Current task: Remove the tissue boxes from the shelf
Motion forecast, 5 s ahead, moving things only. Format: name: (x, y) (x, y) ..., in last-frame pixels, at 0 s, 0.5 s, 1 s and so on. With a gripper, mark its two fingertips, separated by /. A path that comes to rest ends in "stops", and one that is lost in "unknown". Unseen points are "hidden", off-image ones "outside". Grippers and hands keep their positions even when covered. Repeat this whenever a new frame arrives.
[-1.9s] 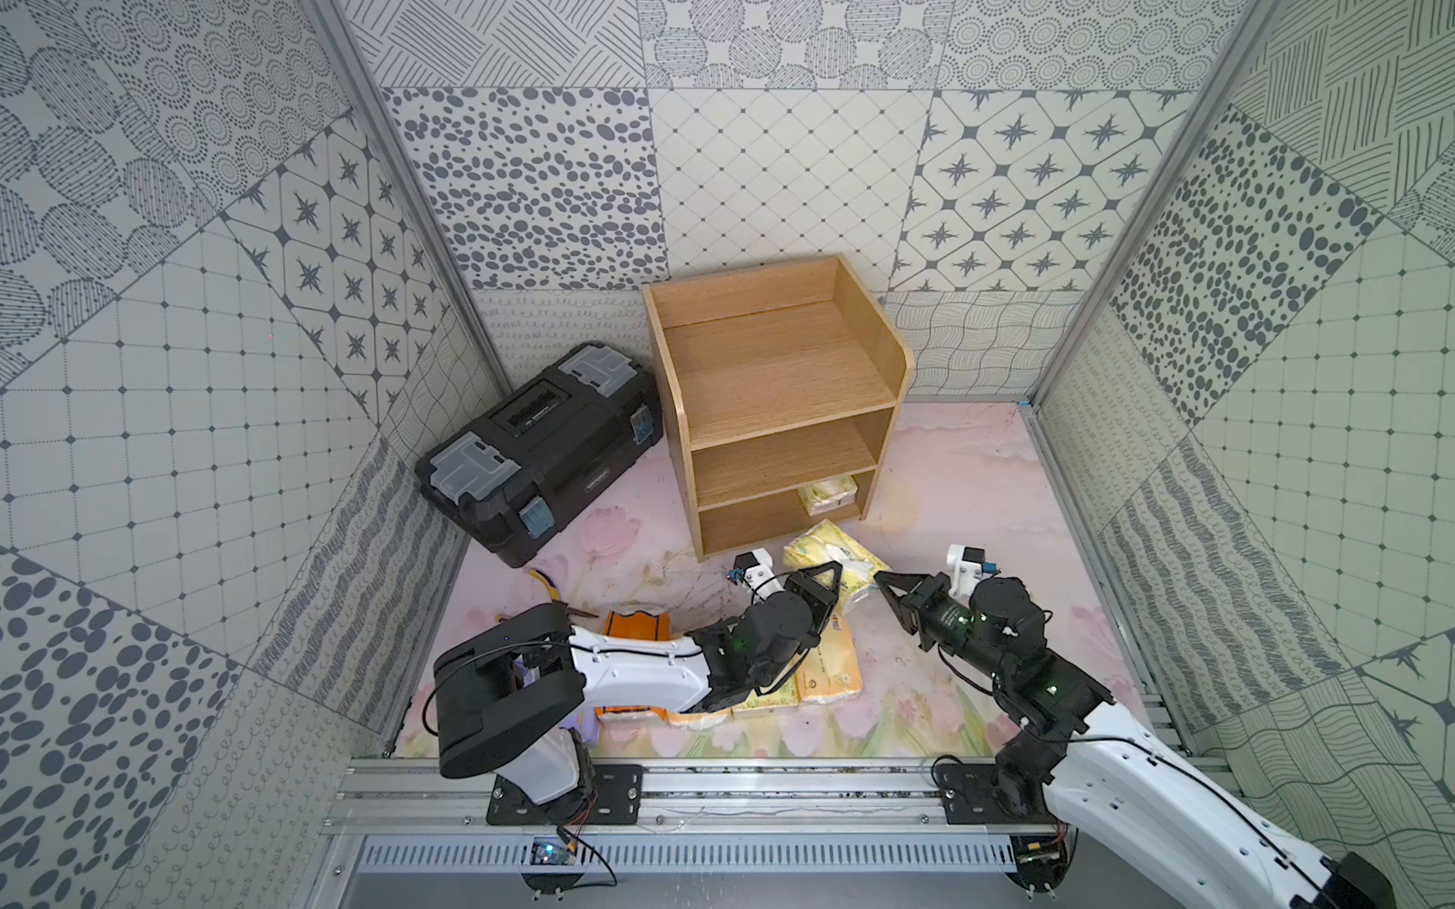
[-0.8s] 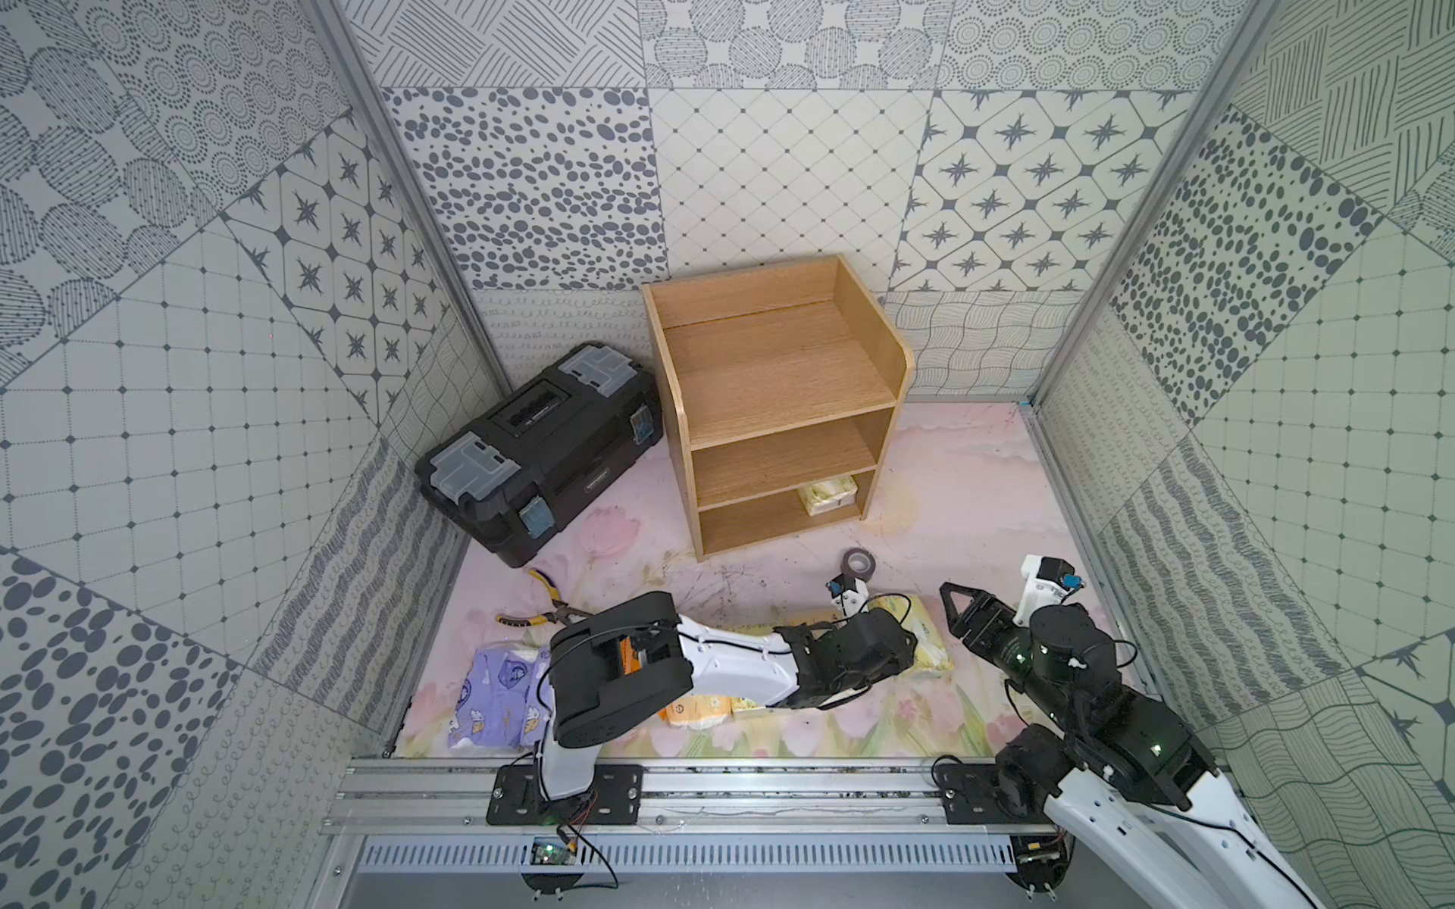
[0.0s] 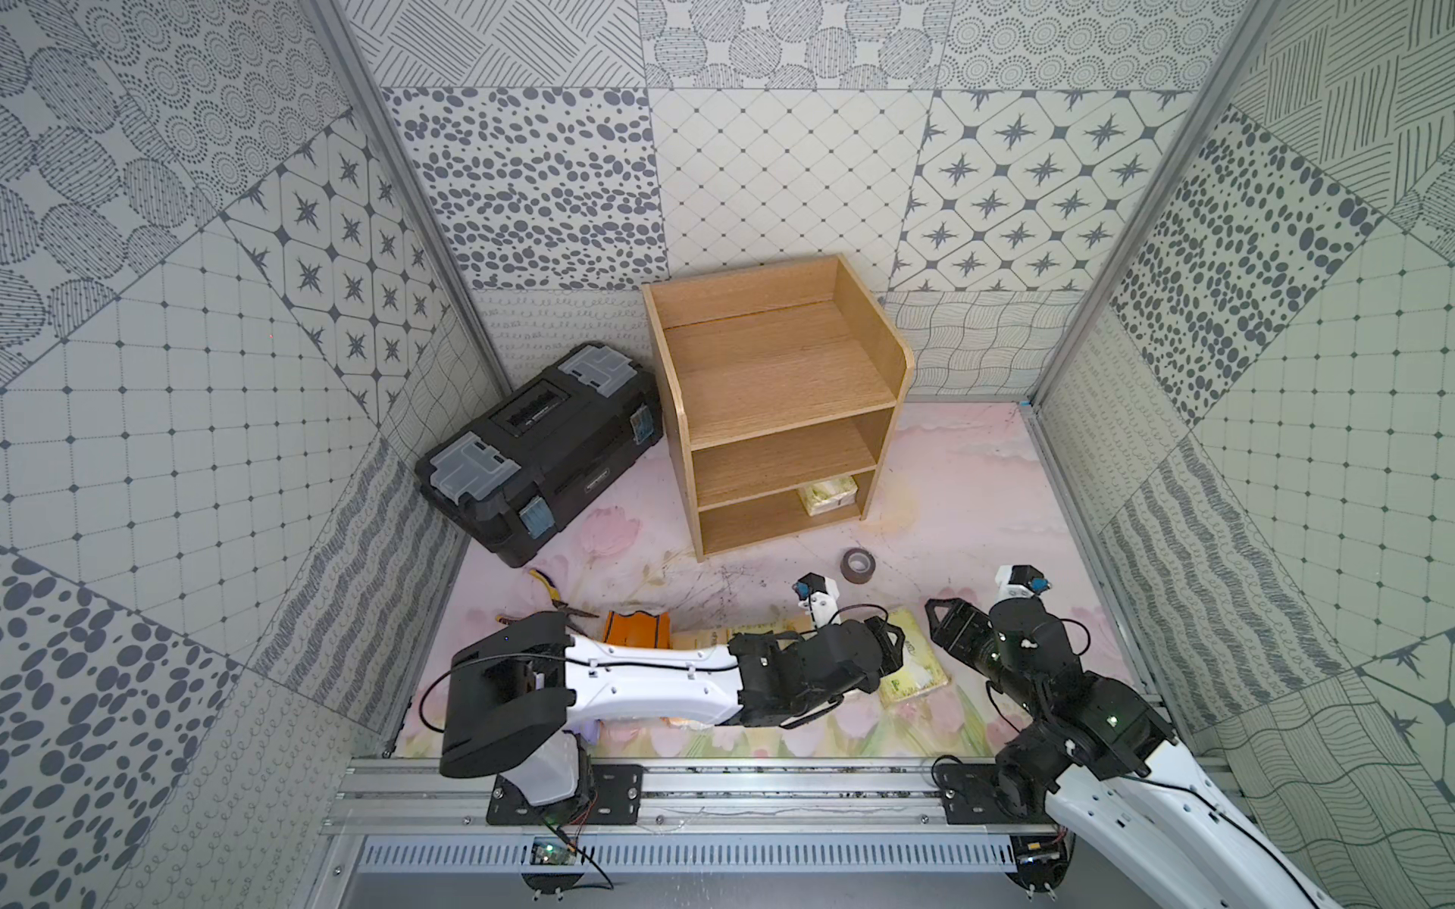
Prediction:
yellow tissue pack: (825, 489) (825, 489) (825, 489) (825, 489) (825, 489) (825, 489) (825, 489) (836, 498) (846, 508) (861, 522) (880, 539)
robot's left gripper: (873, 645)/(909, 628) (795, 640)/(831, 620) (773, 640)/(808, 618) (757, 635)/(789, 610) (740, 627)/(770, 601) (730, 630)/(760, 604) (731, 628)/(760, 602) (733, 626)/(763, 600) (755, 607)/(783, 580) (801, 587)/(826, 555) (855, 568)/(872, 533)
robot's right gripper: (929, 604)/(961, 624) (894, 638)/(932, 664) (873, 634)/(904, 661) (887, 579)/(914, 597) (844, 527)/(860, 543) (827, 505)/(839, 521) (826, 497)/(833, 509) (831, 502)/(832, 503) (852, 517)/(852, 518) (877, 539)/(878, 540) (894, 562)/(894, 564)

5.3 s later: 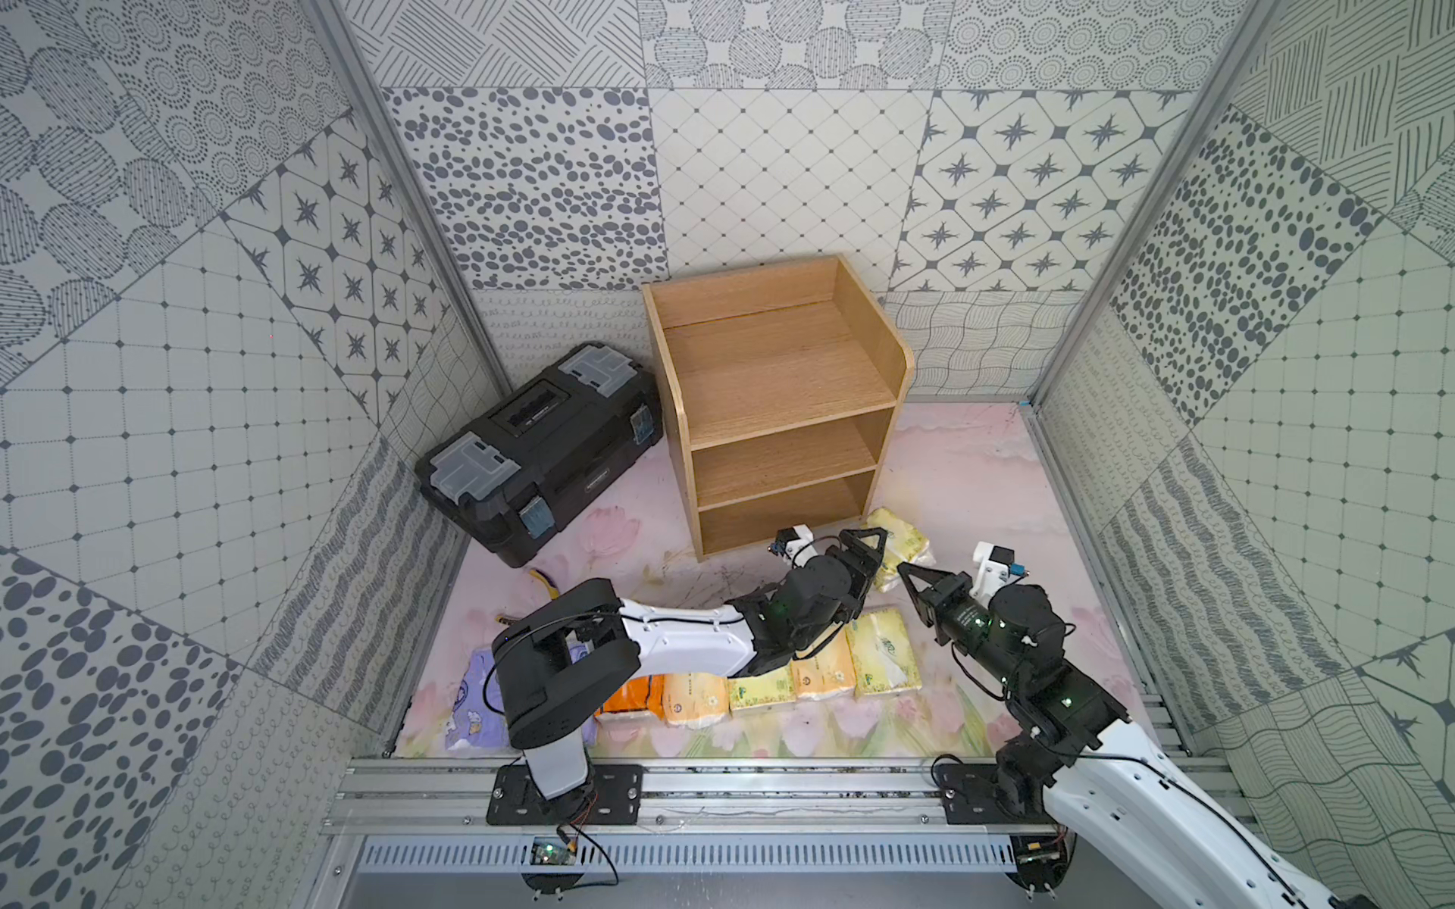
yellow tissue pack: (891, 548) (892, 551) (888, 553) (902, 570) (934, 603) (946, 632) stops
robot's left gripper: (873, 563)/(885, 528) (877, 568)/(884, 527) (876, 554)/(877, 544) (883, 570)/(886, 561) (938, 600)/(945, 594) (955, 626)/(969, 619) (930, 627)/(962, 614) (796, 627)/(839, 602) (651, 596)/(695, 563) (574, 564)/(628, 535) (564, 550)/(618, 534)
robot's right gripper: (899, 567)/(899, 568) (902, 573)/(902, 575) (906, 578)/(906, 579) (938, 562)/(953, 580) (973, 565)/(994, 582) (973, 567)/(994, 583) (973, 569)/(994, 587) (960, 584)/(986, 606) (965, 567)/(993, 594) (990, 522)/(1024, 550) (962, 512)/(1004, 524)

